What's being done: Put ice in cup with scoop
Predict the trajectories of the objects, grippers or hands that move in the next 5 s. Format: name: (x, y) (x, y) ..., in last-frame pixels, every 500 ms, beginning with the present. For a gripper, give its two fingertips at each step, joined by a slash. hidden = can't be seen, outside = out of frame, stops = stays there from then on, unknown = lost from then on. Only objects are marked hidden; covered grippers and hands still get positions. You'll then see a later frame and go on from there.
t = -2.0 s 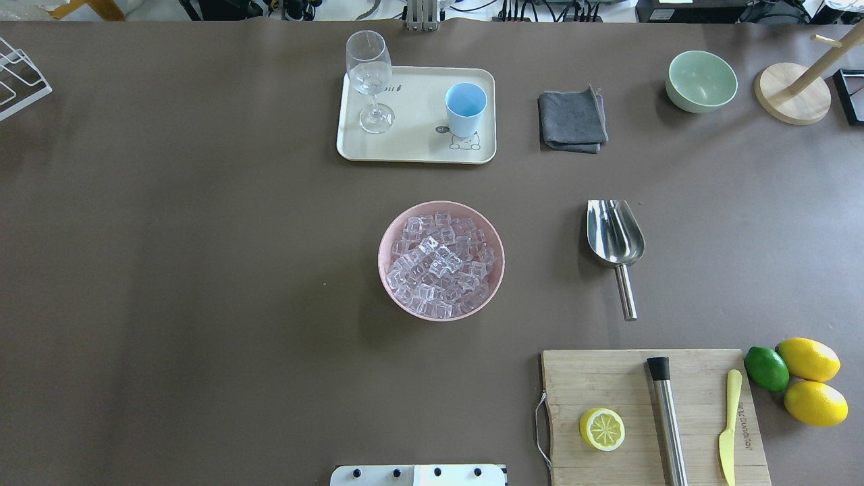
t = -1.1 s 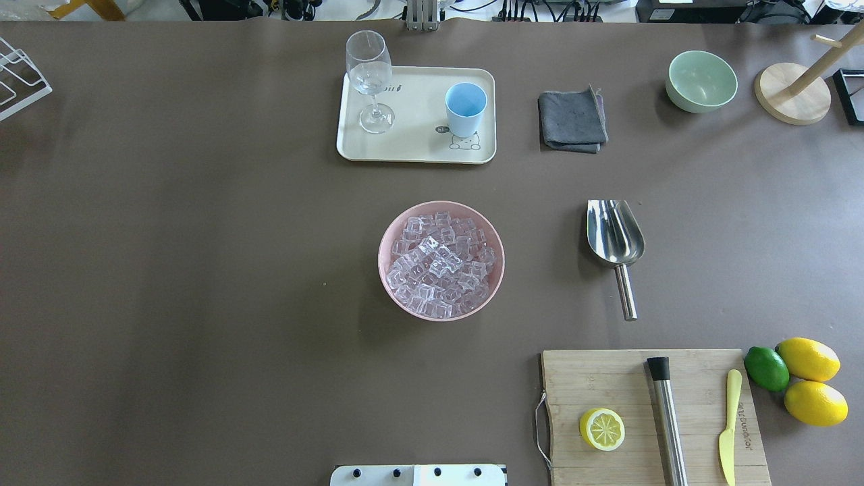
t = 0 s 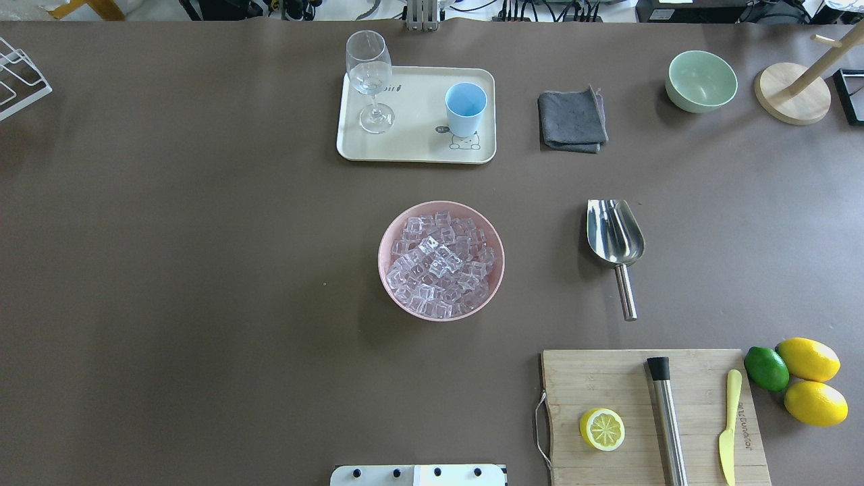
robot's left gripper: outside outside/(8, 197) (56, 168)/(72, 205) (166, 177)/(173, 220) (229, 204)/(231, 250) (296, 233)/(299, 282) (323, 250)/(326, 300) (346, 267)/(348, 317) (351, 263)/(354, 313) (352, 254)/(356, 305) (360, 262)/(364, 314)
robot's right gripper: outside (778, 222)/(832, 222) (659, 246)/(712, 246) (616, 284)/(669, 283) (611, 300)/(663, 298) (609, 307)/(658, 304) (603, 303)/(648, 302) (601, 302)/(643, 301) (602, 303)/(643, 304) (603, 303)/(641, 304) (615, 305)/(627, 306)

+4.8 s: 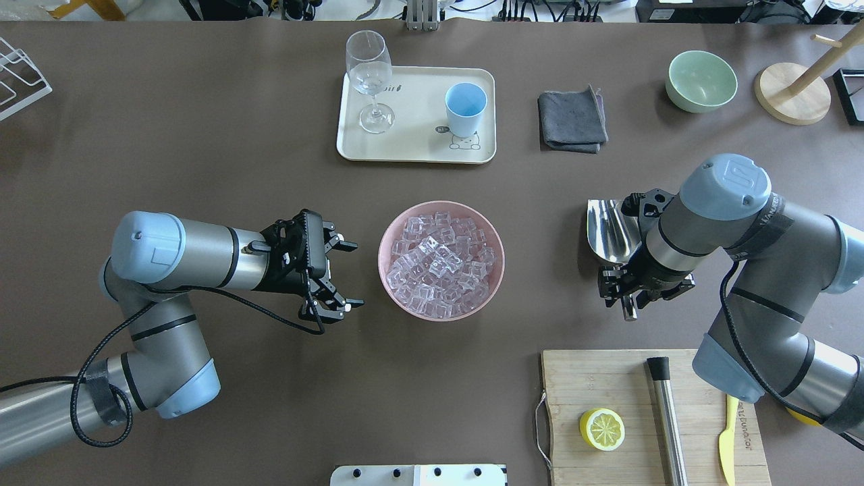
metal scoop: (617, 246) (618, 246) (626, 239) (665, 186) (652, 195) (665, 204) (658, 202) (613, 223) hidden (527, 257) (514, 269)
robot's left gripper: (354, 252)/(359, 303) (360, 265)/(364, 317) (357, 258)/(363, 310) (350, 261)/(356, 312) (355, 260)/(360, 309) (368, 249)/(372, 297) (370, 244)/(373, 293) (369, 256)/(371, 306) (367, 261)/(369, 311) stops
robot's right gripper: (608, 304)/(634, 305) (615, 306)/(626, 307) (638, 294)/(650, 293) (699, 251)/(710, 245) (709, 248)/(716, 238) (741, 252)/(747, 240) (748, 238)/(754, 226) (702, 255)/(707, 241) (645, 286)/(650, 272) (599, 284)/(605, 270) (597, 295)/(601, 281)

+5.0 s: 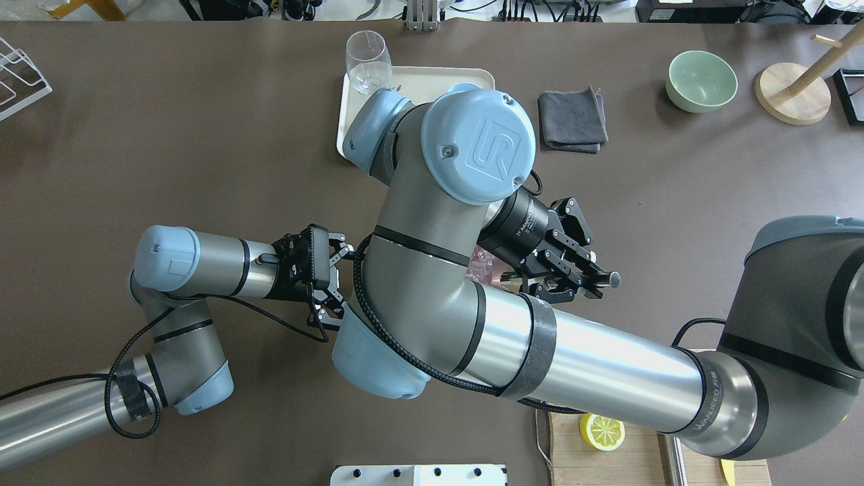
metal scoop: (513, 270) (504, 269) (495, 267) (483, 266) (472, 266) (470, 269) (473, 272) (475, 275) (471, 275) stops
pink bowl of ice: (441, 261) (440, 261) (438, 261) (429, 261) (422, 261) (429, 262) (446, 263) stops
robot's right gripper: (597, 296)/(601, 281) (588, 295)/(592, 280) (577, 291)/(581, 277) (562, 287)/(567, 273) (549, 284)/(553, 271) (546, 285)/(550, 273) (557, 289)/(561, 276) (560, 292)/(563, 279) (551, 291)/(554, 278) (547, 290)/(550, 278) (545, 292)/(547, 280)

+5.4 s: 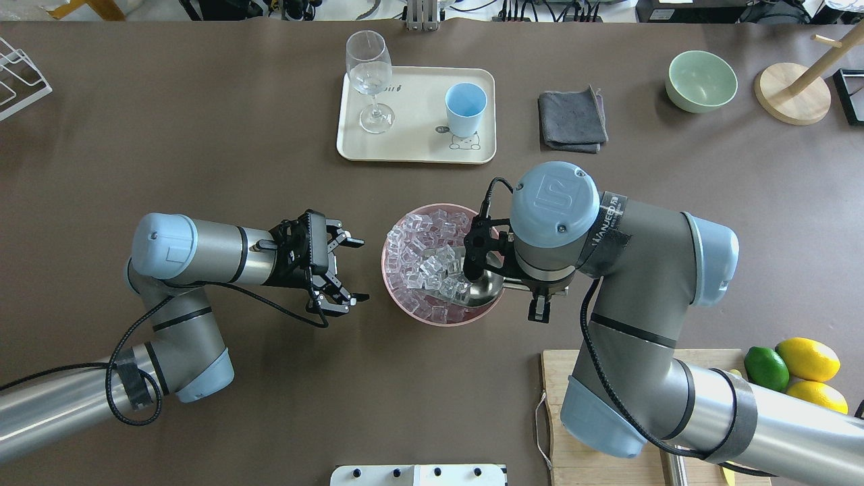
metal scoop: (464, 279) (464, 281) (463, 282) (464, 281) (470, 260) (494, 219) (518, 193) (542, 167) (550, 146) (547, 129) (517, 116)
clear ice cubes: (436, 275) (437, 277) (435, 279) (435, 278) (449, 258) (470, 211) (498, 181) (527, 152) (537, 130) (535, 114) (509, 101)
robot's right gripper: (540, 298)/(542, 286) (540, 300)/(541, 287) (536, 305)/(538, 293) (536, 309)/(537, 296) (541, 296)/(544, 283) (550, 274)/(556, 264) (573, 233)/(583, 226) (569, 226)/(581, 223) (570, 221)/(581, 219) (563, 194)/(575, 192) (530, 179)/(542, 177)

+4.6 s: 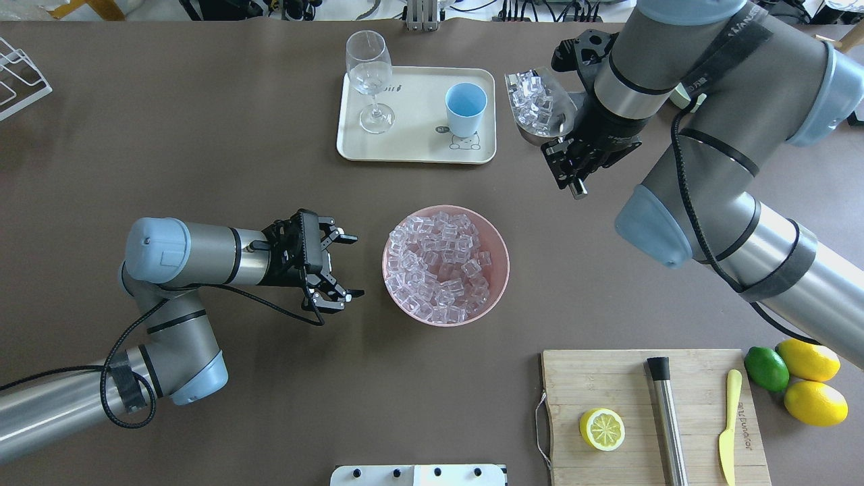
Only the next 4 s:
metal scoop: (543, 116) (507, 116) (476, 116) stops
clear ice cubes: (531, 101) (499, 101) (468, 103) hidden hidden hidden hidden hidden hidden
robot's left gripper: (354, 244)/(359, 293) (353, 245)/(358, 293) (352, 245)/(357, 293) (353, 241)/(359, 289) (352, 241)/(359, 289) (350, 240)/(356, 289) (320, 238)/(327, 289) (284, 231)/(292, 283) (217, 228)/(225, 279)
robot's right gripper: (558, 185)/(570, 182) (513, 181)/(526, 179) (462, 174)/(475, 174) (460, 166)/(474, 166) (467, 166)/(480, 167) stops

